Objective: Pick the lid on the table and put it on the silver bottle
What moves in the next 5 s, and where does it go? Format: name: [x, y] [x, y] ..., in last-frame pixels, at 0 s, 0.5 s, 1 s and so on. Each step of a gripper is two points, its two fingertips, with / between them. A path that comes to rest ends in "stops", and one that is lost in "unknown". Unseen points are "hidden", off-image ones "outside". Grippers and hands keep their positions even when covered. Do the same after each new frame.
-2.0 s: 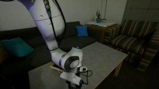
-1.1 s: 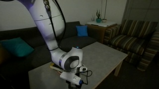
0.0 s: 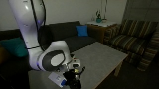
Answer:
round silver lid: hidden [73, 80] [80, 67] [76, 66] [75, 68] [75, 68] [75, 67] [76, 71] [76, 71] [76, 72] [75, 72]
gripper: outside/[73, 88] [77, 80]/[71, 78] [84, 66]/[78, 64] [80, 65]/[74, 64] [79, 68]/[74, 66] [79, 67]/[73, 65] [79, 68]/[74, 66] [80, 71]/[75, 68] [81, 72]/[75, 69] [80, 73]/[74, 70] [79, 74]/[73, 71]

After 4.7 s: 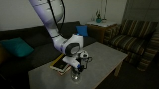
round silver lid: [76, 72] [75, 73] [75, 73] [74, 74] [74, 74] [74, 74] [75, 73] [75, 73] [74, 74] [74, 74] [74, 75]
silver bottle: [76, 77] [75, 77] [75, 78] [75, 78] [75, 79] [75, 79] [75, 79] [74, 79] [74, 79] [74, 79] [74, 80]
gripper: [79, 73]/[74, 70] [78, 74]/[73, 71] [78, 75]/[73, 72] [78, 77]/[72, 73] [78, 76]/[72, 73] [77, 76]/[72, 72] [79, 75]/[73, 72] [78, 75]/[73, 72] [78, 76]/[72, 72] [78, 76]/[72, 73] [77, 78]/[72, 74]

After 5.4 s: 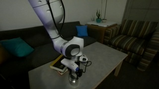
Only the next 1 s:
gripper: [77, 79]/[71, 74] [78, 78]/[70, 73] [76, 77]/[69, 72]

